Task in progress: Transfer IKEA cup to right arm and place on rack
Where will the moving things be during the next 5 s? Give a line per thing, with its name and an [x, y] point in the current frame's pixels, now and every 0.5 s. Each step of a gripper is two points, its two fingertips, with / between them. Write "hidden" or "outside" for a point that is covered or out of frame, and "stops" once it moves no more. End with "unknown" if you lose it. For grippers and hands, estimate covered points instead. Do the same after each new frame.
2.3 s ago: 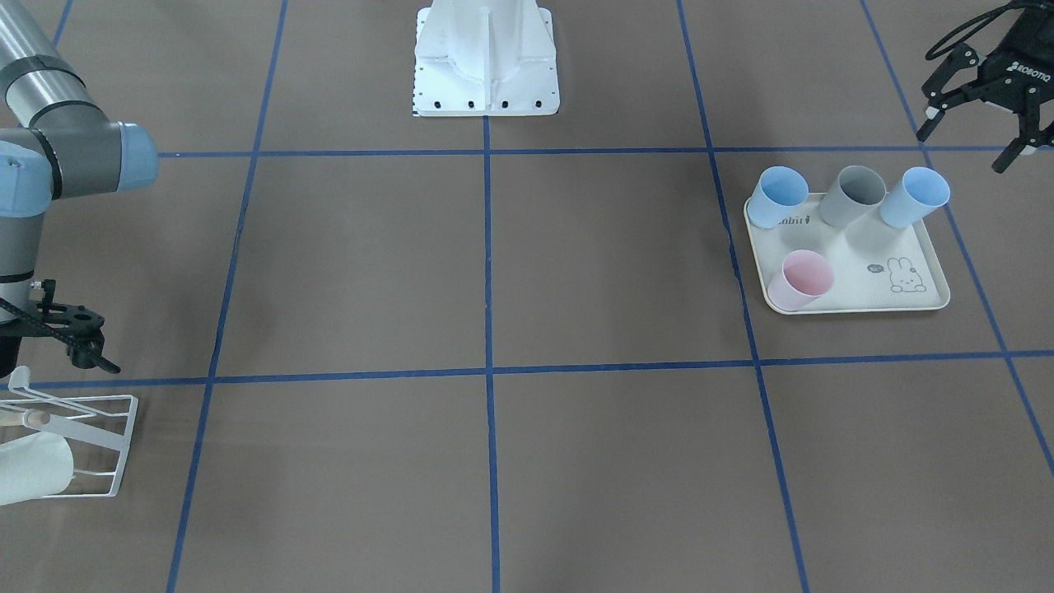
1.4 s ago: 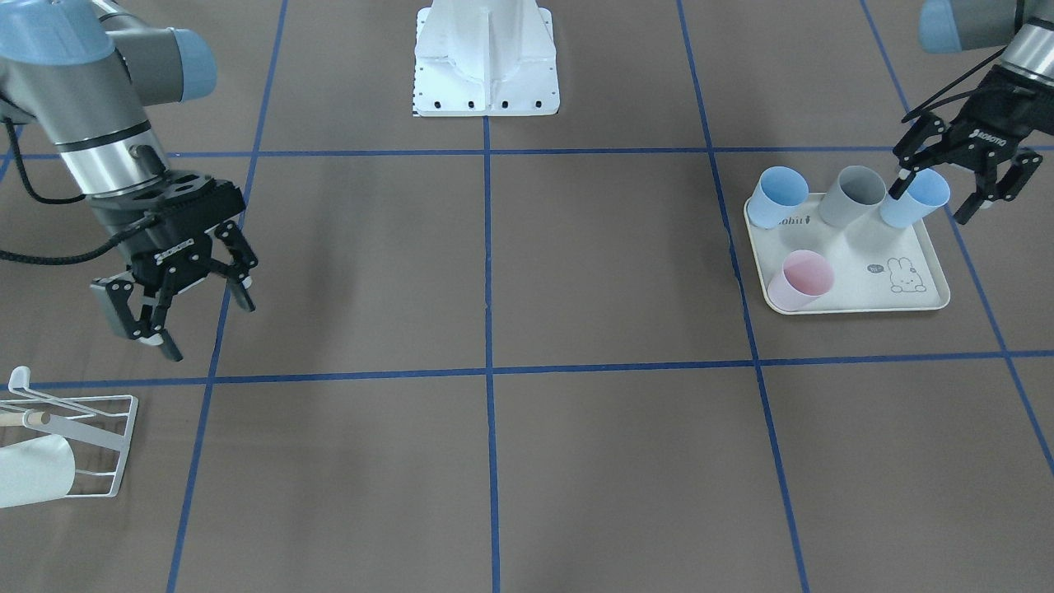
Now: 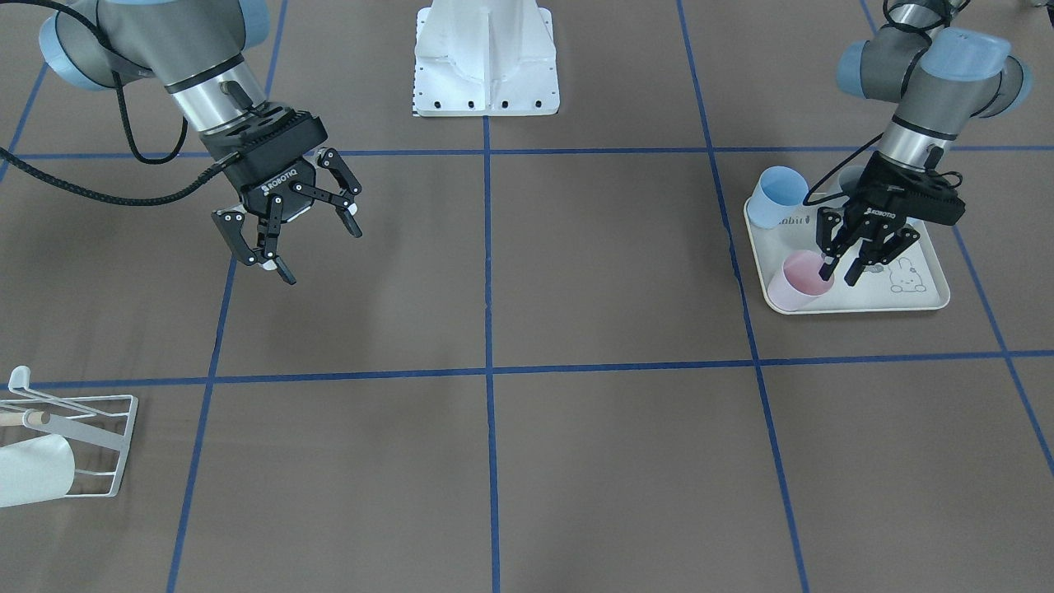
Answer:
pink cup: [800, 280] [798, 277] [795, 275] [778, 252] [738, 216] [653, 170] [581, 135] [535, 119] [524, 121] [520, 125] [517, 130]
robot's left gripper: [847, 283]/[824, 278] [832, 282]/[813, 277] [822, 280]/[821, 279] [817, 265]/[816, 265] [778, 225]/[777, 224] [676, 177]/[674, 176] [595, 142]/[593, 141] [563, 138]/[562, 137] [551, 143]/[550, 142] [545, 153]/[544, 151] [546, 154]/[545, 153]
robot's right gripper: [353, 237]/[294, 279] [353, 237]/[294, 279] [354, 236]/[295, 279] [371, 229]/[316, 272] [420, 213]/[378, 260] [467, 188]/[436, 237] [501, 161]/[476, 211] [509, 144]/[485, 195] [512, 135]/[489, 187] [515, 127]/[494, 179] [518, 134]/[502, 173]

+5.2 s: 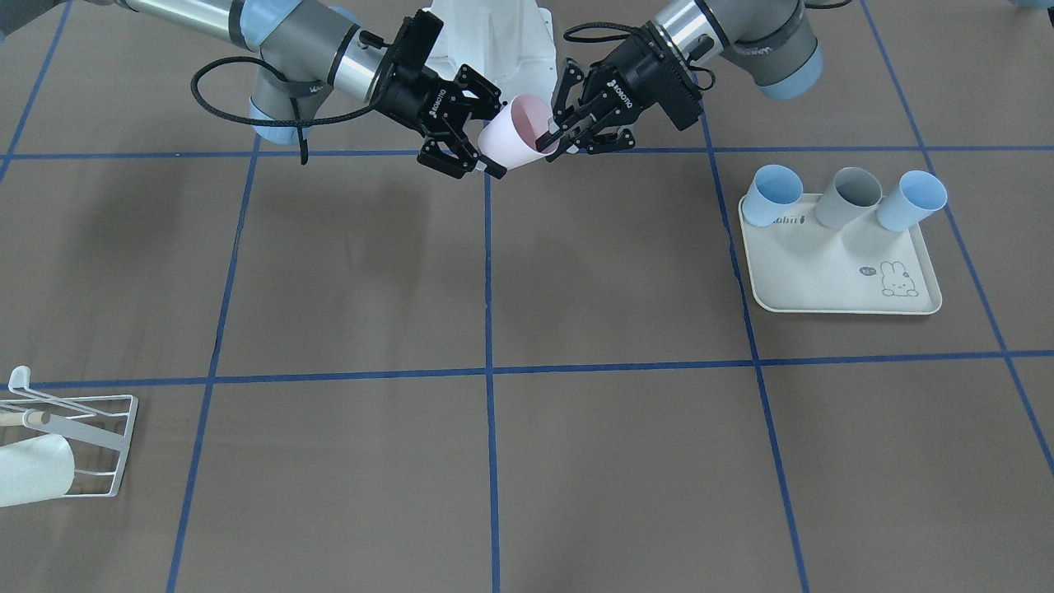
pink cup: [516, 132] [502, 157] [489, 182] [327, 237] [161, 292] hidden hidden hidden hidden hidden hidden
robot's left gripper: [545, 153]/[541, 149] [584, 174]/[550, 137] [708, 216]/[650, 180] [905, 218]/[833, 190] [1040, 191]/[960, 161] [1049, 184]/[969, 154] stops
robot's right gripper: [519, 133]/[503, 171] [515, 135]/[499, 173] [491, 180]/[469, 217] [402, 238]/[373, 269] [191, 283]/[153, 314] outside outside outside outside outside outside

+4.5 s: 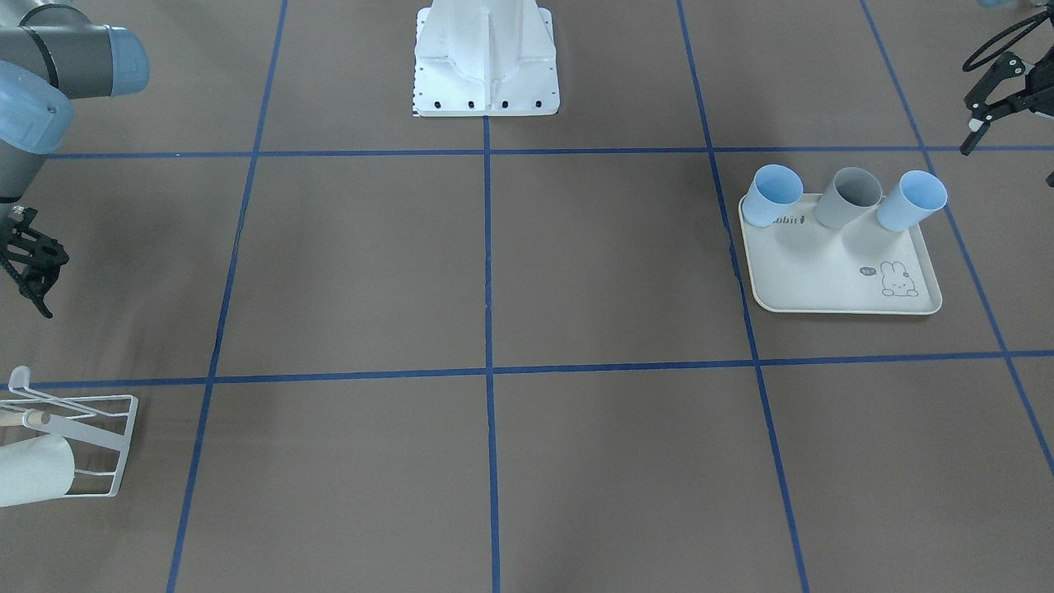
pink cup: hidden hidden hidden [0, 367] [1, 377] [2, 386] [4, 394] stops
robot's left gripper: [1047, 184]/[967, 154] [1046, 183]/[967, 154] [1046, 183]/[967, 153] [1047, 182]/[967, 153] [1046, 182]/[966, 152] [1046, 183]/[966, 154] [1047, 192]/[969, 164] [1033, 203]/[958, 174] [1012, 221]/[944, 197] [1010, 213]/[948, 191] [983, 206]/[927, 183]
robot's right gripper: outside outside outside outside outside outside [22, 337]/[1, 382] [174, 260]/[119, 302] [304, 183]/[245, 228] [344, 161]/[289, 208] [344, 163]/[289, 209]

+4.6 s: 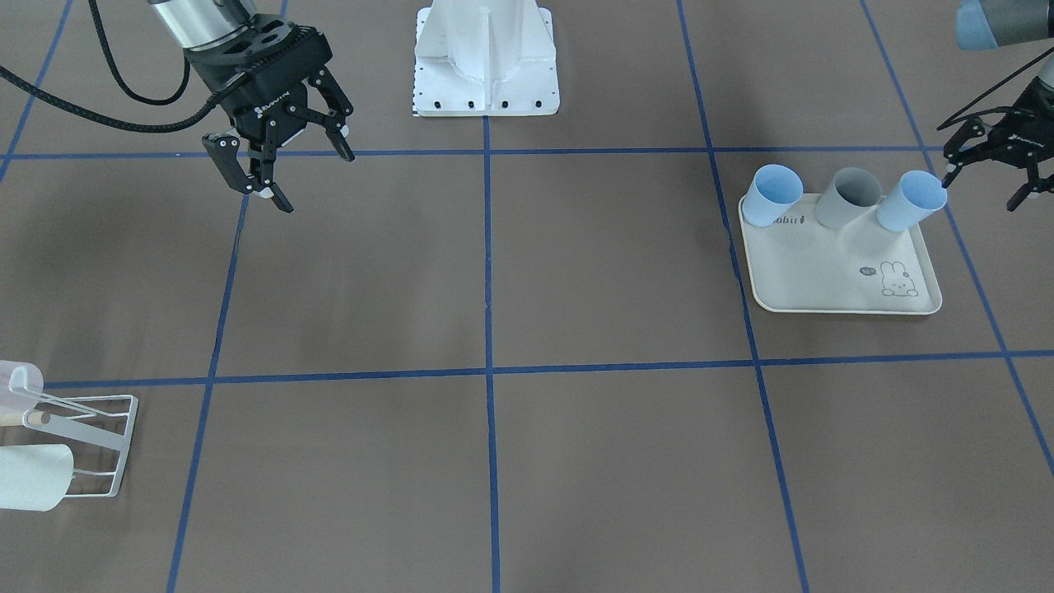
light blue cup: [912, 198] [912, 198] [912, 198] [911, 198] [910, 198] [909, 190] [908, 169] [908, 149] [836, 119] [695, 79] [572, 52]
robot's left gripper: [1007, 209]/[946, 188] [978, 206]/[924, 184] [961, 207]/[926, 191] [951, 206]/[931, 197] [943, 205]/[936, 201] [939, 205]/[936, 203] [952, 205]/[951, 205] [979, 172]/[977, 171] [899, 104]/[898, 103] [724, 55]/[723, 54] [590, 67]/[590, 66]
robot's right gripper: [345, 161]/[290, 207] [344, 164]/[289, 209] [344, 165]/[289, 210] [344, 165]/[289, 211] [344, 164]/[290, 210] [345, 164]/[290, 210] [356, 160]/[304, 207] [406, 161]/[366, 213] [437, 140]/[405, 195] [467, 125]/[445, 181] [484, 102]/[467, 157]

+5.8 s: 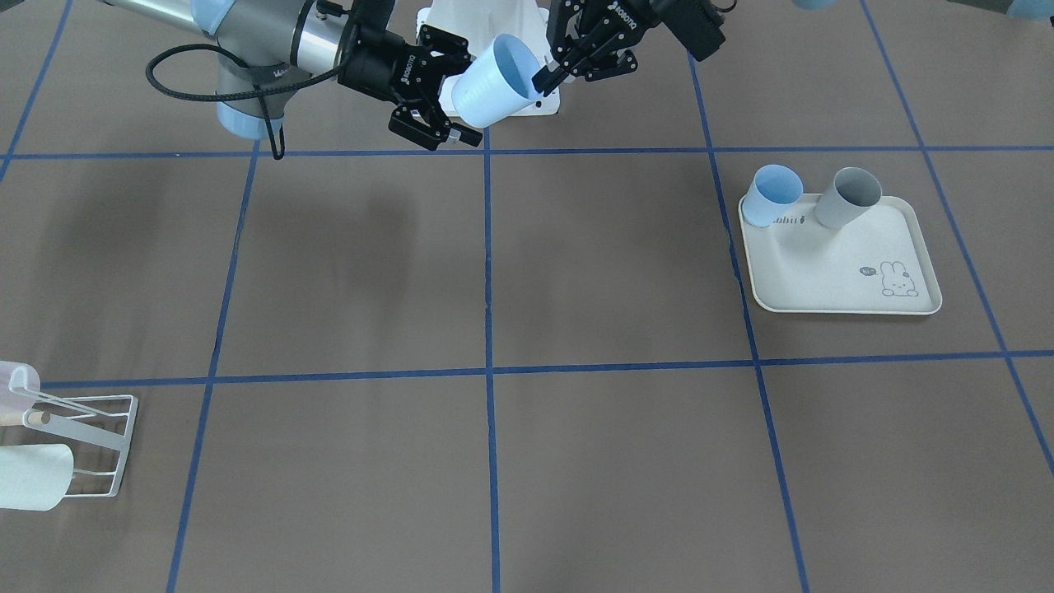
light blue cup: [497, 81] [494, 79] [491, 78] [489, 79] [488, 83] [486, 89] [483, 98] [429, 166] [355, 238] [221, 306] [85, 329]
robot's left gripper: [541, 89]/[540, 88] [534, 86]/[533, 86] [531, 83]/[530, 83] [527, 92]/[526, 91] [526, 92]/[525, 91] [525, 88]/[523, 87] [551, 96]/[514, 66] [648, 122]/[591, 88] [812, 136]/[745, 109] [971, 141]/[892, 118] outside/[1003, 110]
robot's right gripper: [493, 82]/[479, 137] [492, 79]/[479, 134] [491, 80]/[477, 135] [492, 80]/[477, 135] [492, 82]/[476, 137] [493, 92]/[480, 135] [488, 102]/[475, 142] [446, 161]/[423, 198] [372, 238]/[340, 271] [219, 305]/[182, 334] outside

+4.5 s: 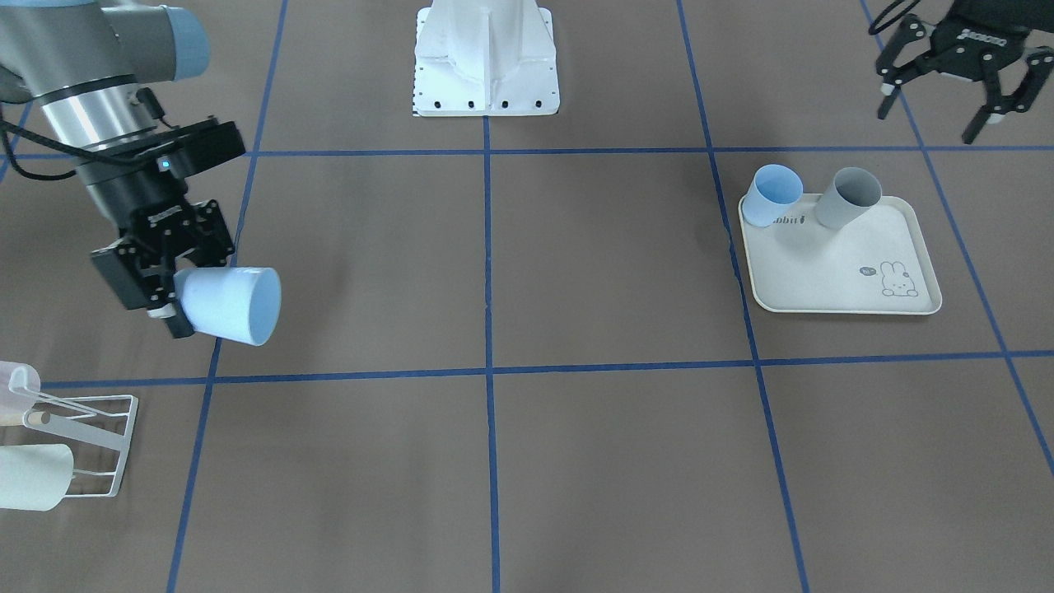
light blue cup: [229, 305] [93, 328] hidden hidden hidden [1, 348] [3, 360] [5, 365] [11, 368] [24, 377] [41, 389]
robot's left gripper: [961, 141]/[883, 118] outside/[1000, 111] outside/[1007, 103] stops
robot's right gripper: [233, 301]/[197, 330] outside outside outside outside outside outside outside outside outside outside

